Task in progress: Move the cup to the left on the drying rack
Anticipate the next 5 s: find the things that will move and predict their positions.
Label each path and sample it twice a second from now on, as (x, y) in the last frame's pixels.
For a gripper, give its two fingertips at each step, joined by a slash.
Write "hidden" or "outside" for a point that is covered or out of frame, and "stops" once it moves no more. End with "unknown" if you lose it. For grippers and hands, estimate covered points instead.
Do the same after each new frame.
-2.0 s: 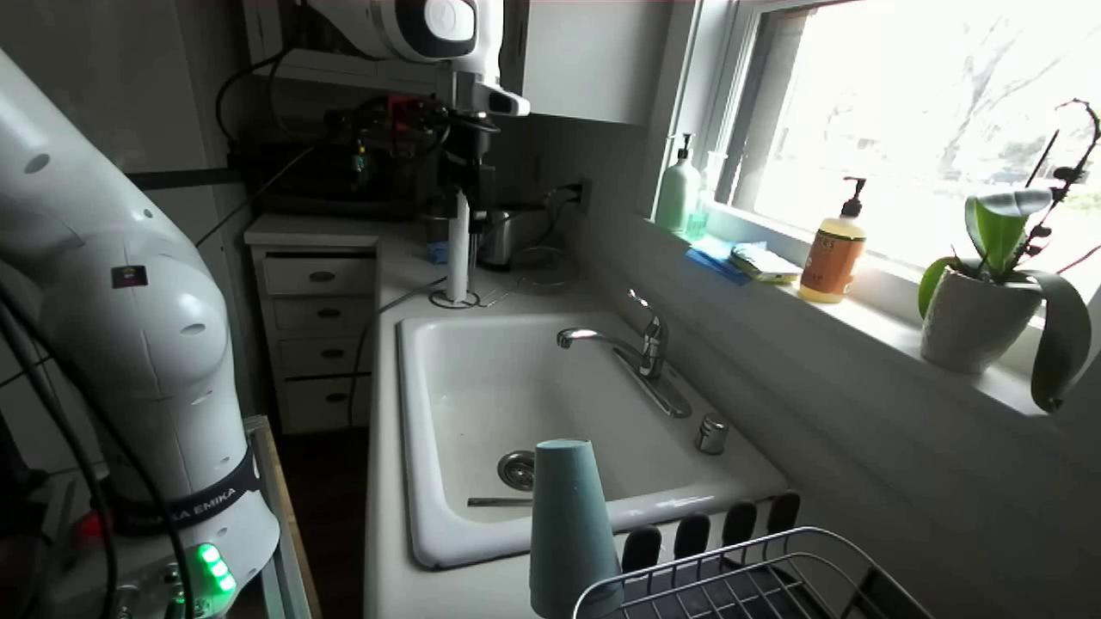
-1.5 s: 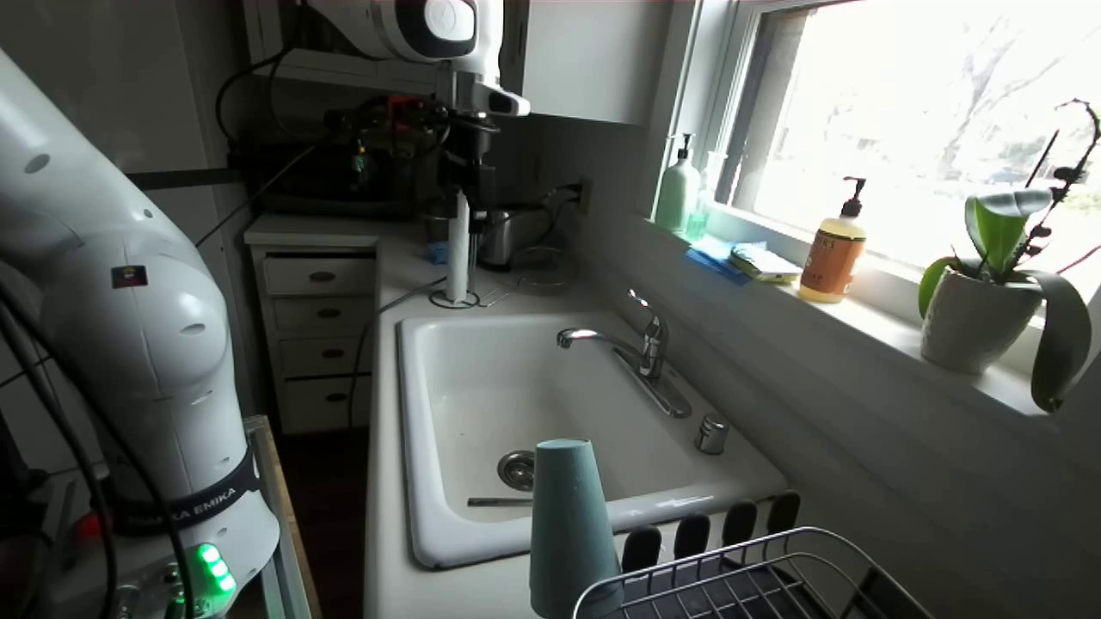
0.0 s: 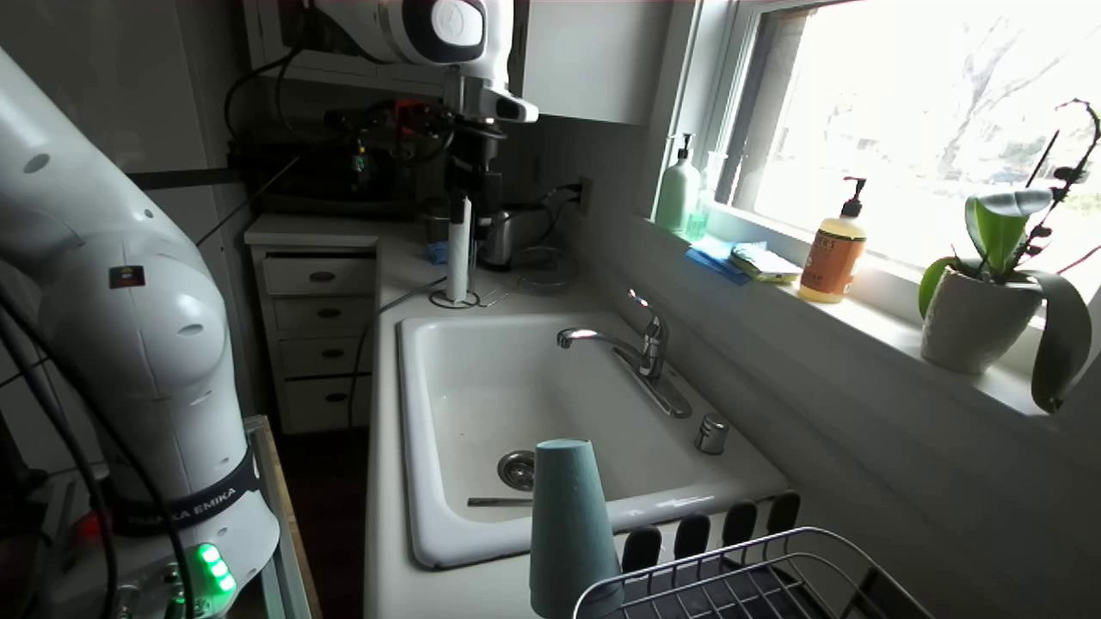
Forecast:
gripper: (481, 239)/(460, 224) (510, 263)/(499, 243) (549, 298)/(552, 279) (547, 358)/(574, 343) (514, 414)/(572, 400) (522, 434)/(592, 421) (524, 449)/(597, 437) (542, 462)/(613, 444) (535, 483)/(605, 468) (544, 494)/(599, 482) (544, 488)/(597, 477)

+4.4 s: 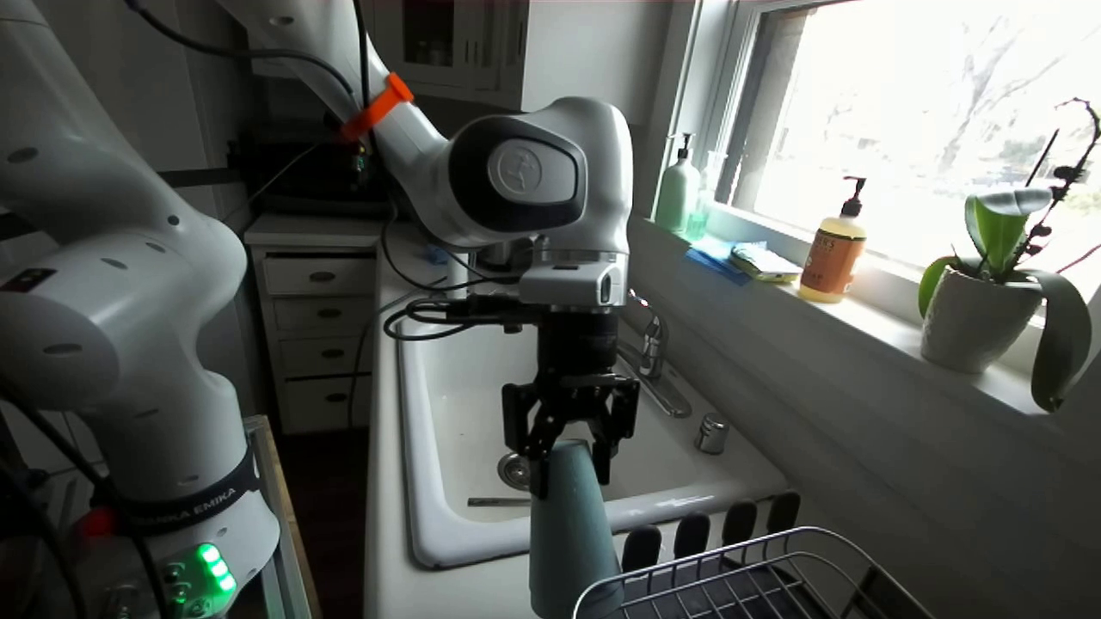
light blue cup: (573, 533) (573, 528) (572, 514) (569, 488) (568, 472) (577, 454) (597, 426) (620, 411) (651, 397) (699, 402) (730, 425)
gripper: (544, 494)/(599, 482) (544, 490)/(598, 479) (546, 473)/(599, 462) (549, 444)/(602, 434) (553, 434)/(606, 426) (560, 415)/(614, 407) (588, 382)/(643, 372) (613, 367)/(668, 355) (639, 360)/(691, 349) (692, 364)/(739, 355) (732, 392)/(779, 384)

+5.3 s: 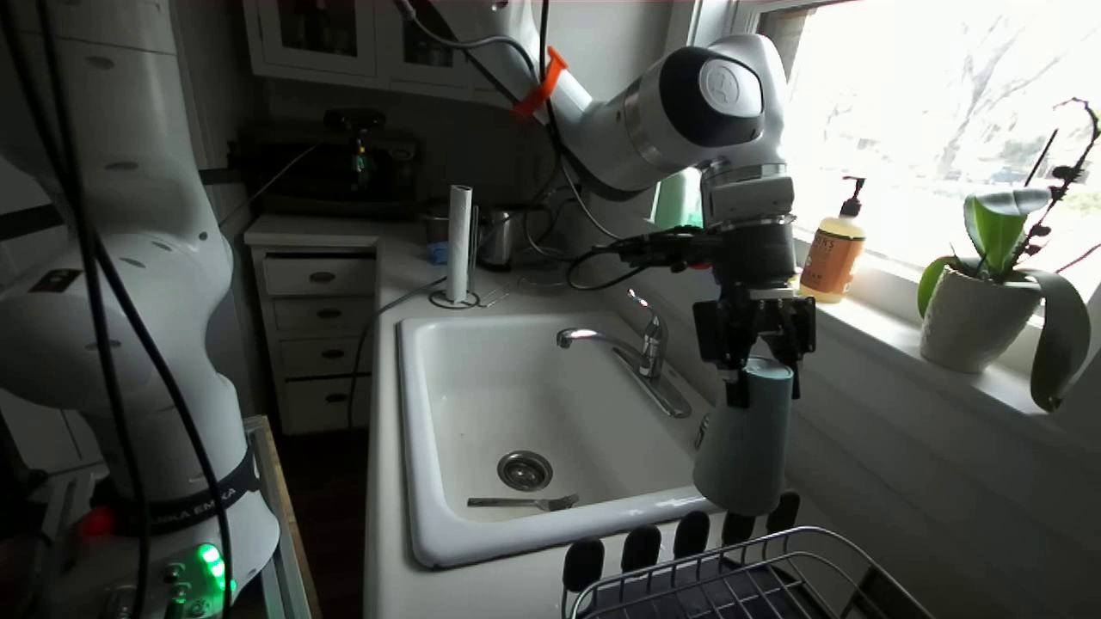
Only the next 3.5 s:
light blue cup: (745, 438) (740, 460) (740, 473) (737, 487) (724, 516) stops
gripper: (743, 406)/(788, 398) (738, 428)/(782, 421) (744, 450)/(789, 443) (744, 459)/(790, 452) (741, 454)/(799, 444) (741, 423)/(804, 414) (728, 372)/(787, 362) (713, 339)/(760, 335)

